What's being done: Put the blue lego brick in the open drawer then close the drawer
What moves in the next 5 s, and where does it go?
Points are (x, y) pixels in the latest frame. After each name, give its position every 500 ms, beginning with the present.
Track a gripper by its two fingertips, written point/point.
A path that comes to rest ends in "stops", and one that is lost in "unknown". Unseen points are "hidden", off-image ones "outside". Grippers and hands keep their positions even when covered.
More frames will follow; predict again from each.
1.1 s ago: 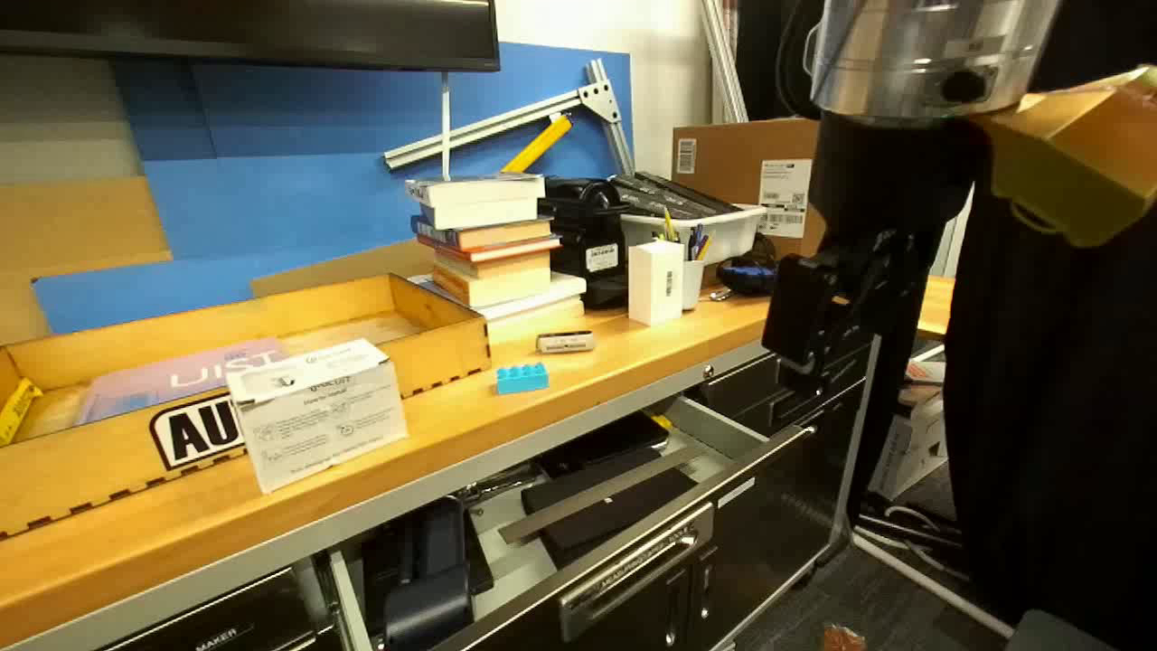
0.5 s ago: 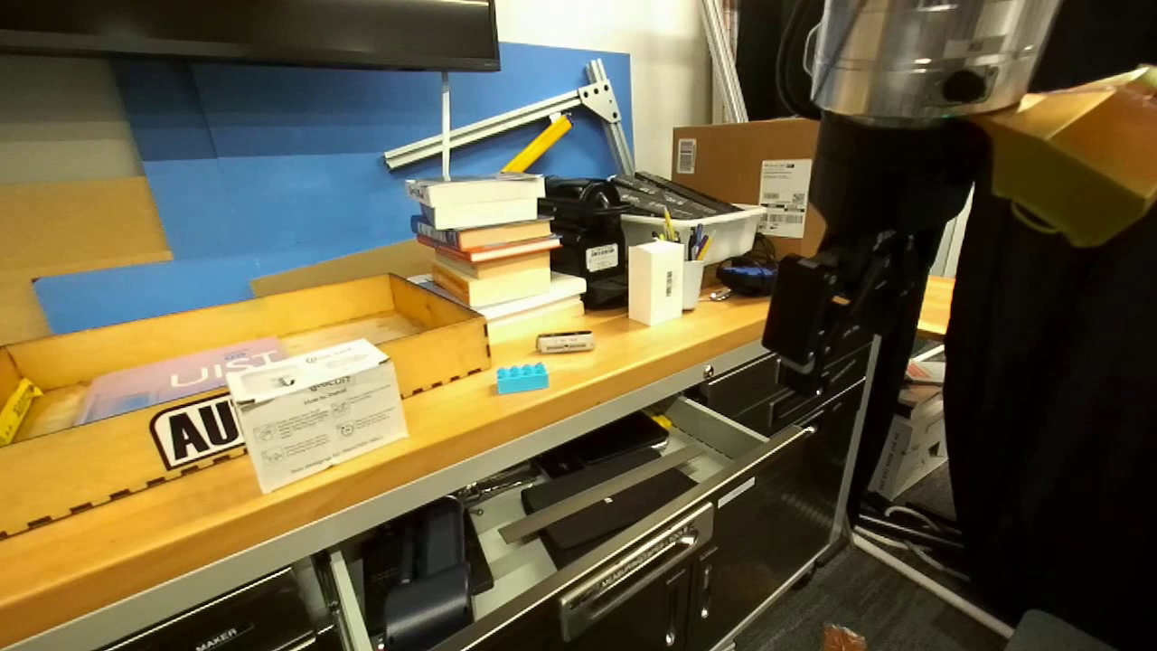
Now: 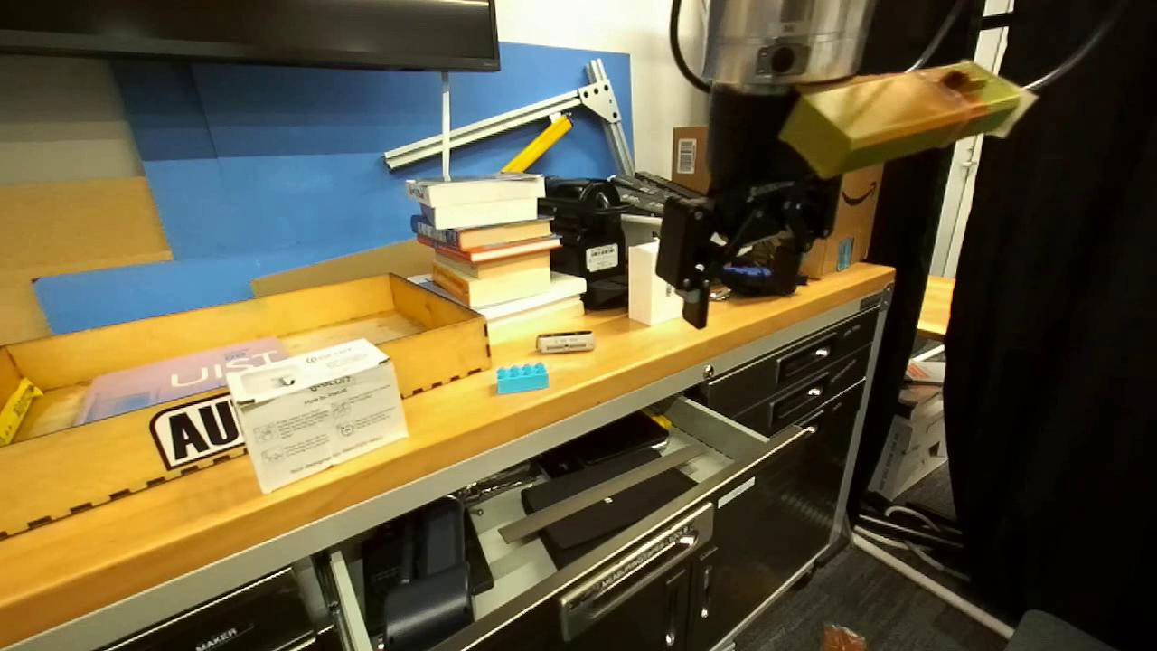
blue lego brick: (523, 378) (523, 378) (523, 378) (523, 378) (523, 378) (527, 375) (544, 376) (592, 432) (610, 485) (613, 499) (613, 499)
gripper: (779, 288)/(700, 321) (659, 311)/(584, 333) (555, 356)/(484, 375) (542, 357)/(476, 375) (560, 357)/(496, 374) (552, 379)/(497, 392) (577, 370)/(527, 381) (629, 417)/(576, 431) (647, 450)/(572, 471) (717, 458)/(638, 483) (760, 517)/(680, 549)

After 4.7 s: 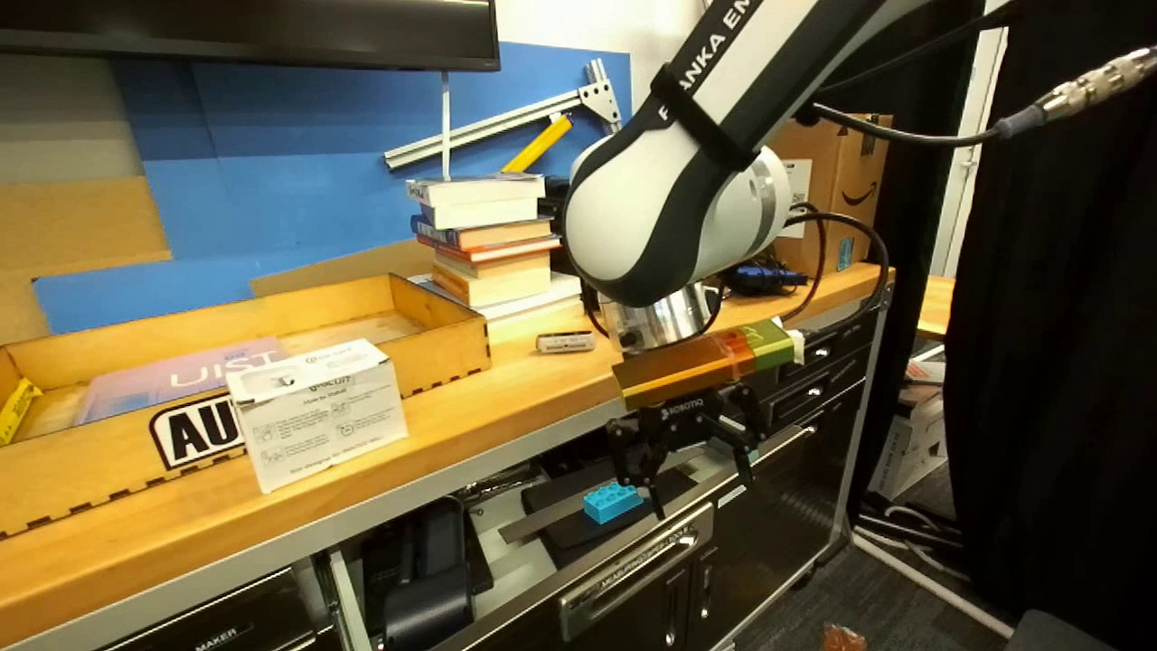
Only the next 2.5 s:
wide black metal drawer: (582, 528) (582, 528) (567, 517) (546, 500) (535, 488) (535, 488)
gripper: (746, 485)/(665, 513) (765, 536)/(686, 572) (713, 520)/(639, 554) (651, 489)/(581, 512) (621, 470)/(555, 487) (620, 455)/(551, 473)

